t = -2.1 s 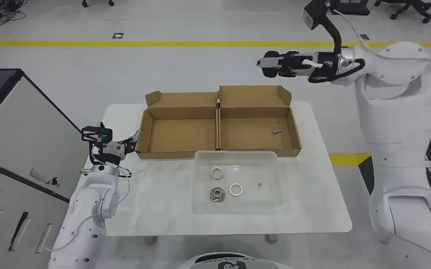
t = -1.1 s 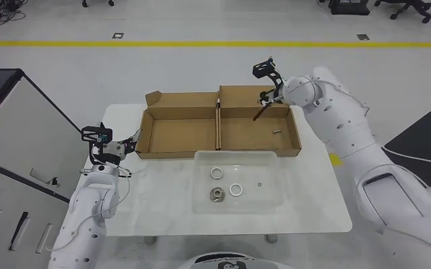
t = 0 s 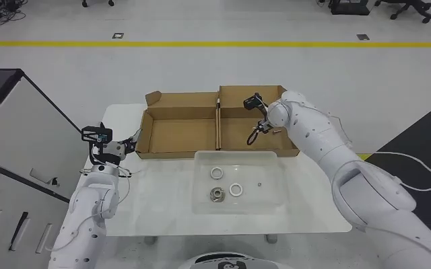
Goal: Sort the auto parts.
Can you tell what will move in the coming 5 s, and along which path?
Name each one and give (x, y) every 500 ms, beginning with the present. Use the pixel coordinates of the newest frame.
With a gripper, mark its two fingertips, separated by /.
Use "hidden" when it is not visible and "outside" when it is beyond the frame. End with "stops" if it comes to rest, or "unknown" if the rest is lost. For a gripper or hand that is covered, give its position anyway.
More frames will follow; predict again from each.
robot's right gripper: (261, 130)/(261, 129) (262, 135)/(263, 135) (255, 136)/(269, 128) (248, 118)/(275, 102) (249, 120)/(276, 97) (247, 156)/(268, 124) (247, 158)/(267, 126) (249, 181)/(265, 145) (254, 192)/(265, 156) (254, 197)/(264, 162) (255, 194)/(263, 170)

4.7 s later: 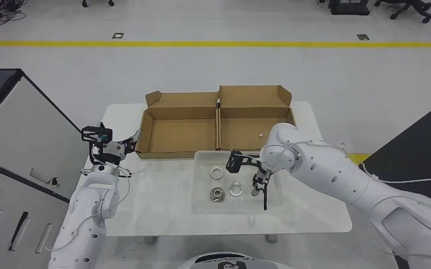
short metal bolt: hidden hidden hidden hidden hidden hidden (251, 182) (253, 172) (255, 160) (257, 148) (269, 135)
robot's right gripper: (254, 197)/(264, 164) (255, 193)/(263, 170) (255, 190)/(261, 174) (255, 190)/(261, 175) (256, 188)/(261, 176) (259, 187)/(263, 177) (258, 182)/(258, 182) (249, 176)/(249, 176) (251, 175)/(251, 175) (256, 149)/(256, 149) (259, 130)/(258, 130)

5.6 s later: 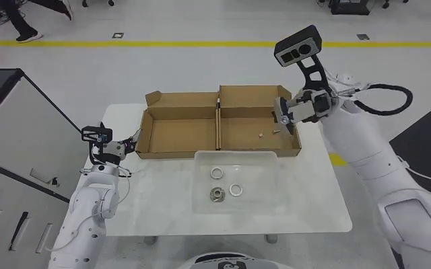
short metal bolt: (285, 120) (287, 123) (325, 99) (321, 85) (311, 87) (302, 92) (294, 98) (315, 97) (326, 94) (296, 78) (269, 64)
robot's right gripper: (279, 122)/(279, 122) (284, 125)/(283, 126) (319, 104)/(318, 105) (322, 85)/(321, 85) (294, 98)/(293, 98) (350, 80)/(348, 80) (287, 102)/(286, 102) (307, 101)/(306, 102) (318, 99)/(317, 99) (317, 98)/(316, 99) (264, 67)/(264, 67)

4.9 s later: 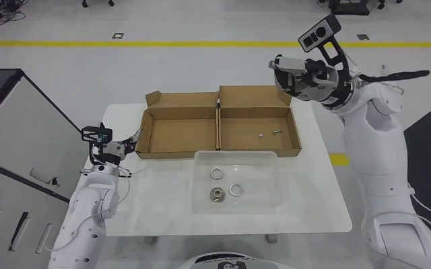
short metal bolt: (272, 65) (256, 64) (249, 85) (248, 111) (246, 124) (250, 127) (253, 131) stops
robot's right gripper: (269, 68)/(269, 69) (258, 66)/(258, 67) (251, 88)/(252, 88) (252, 113)/(252, 112) (254, 126)/(254, 126) (256, 133)/(257, 133) (248, 131)/(264, 127) (237, 104)/(268, 102) (246, 86)/(272, 91) (300, 85)/(299, 102) (331, 89)/(315, 106)

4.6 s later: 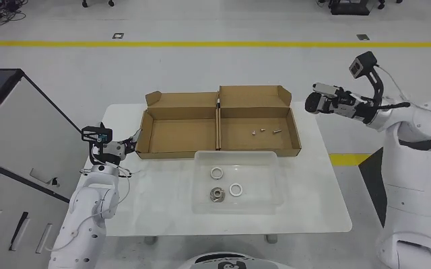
robot's left gripper: (99, 125)/(142, 131) (99, 125)/(142, 131) (125, 116)/(166, 136) (177, 127)/(204, 165) (216, 143)/(231, 187) (234, 156)/(245, 197) (234, 156)/(246, 195) (236, 156)/(244, 197) (236, 157)/(243, 194) (236, 168)/(239, 190) (234, 171)/(237, 193)
robot's right gripper: (314, 86)/(307, 104) (331, 89)/(315, 106) stops

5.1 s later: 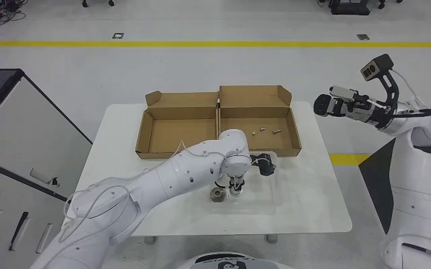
silver metal ring: (236, 190) (236, 190) (236, 190) (236, 190) (236, 189) (242, 184) (244, 183) (243, 176) (249, 160) (246, 165) (240, 176)
robot's left gripper: (235, 172)/(237, 193) (234, 175)/(237, 193) (233, 176)/(235, 192) (233, 176)/(235, 192) (234, 183)/(234, 184) (242, 177)/(242, 178) (242, 176)/(243, 177) (243, 170)/(243, 170) (248, 155)/(248, 156) (260, 143)/(260, 144) (255, 169)/(255, 170)

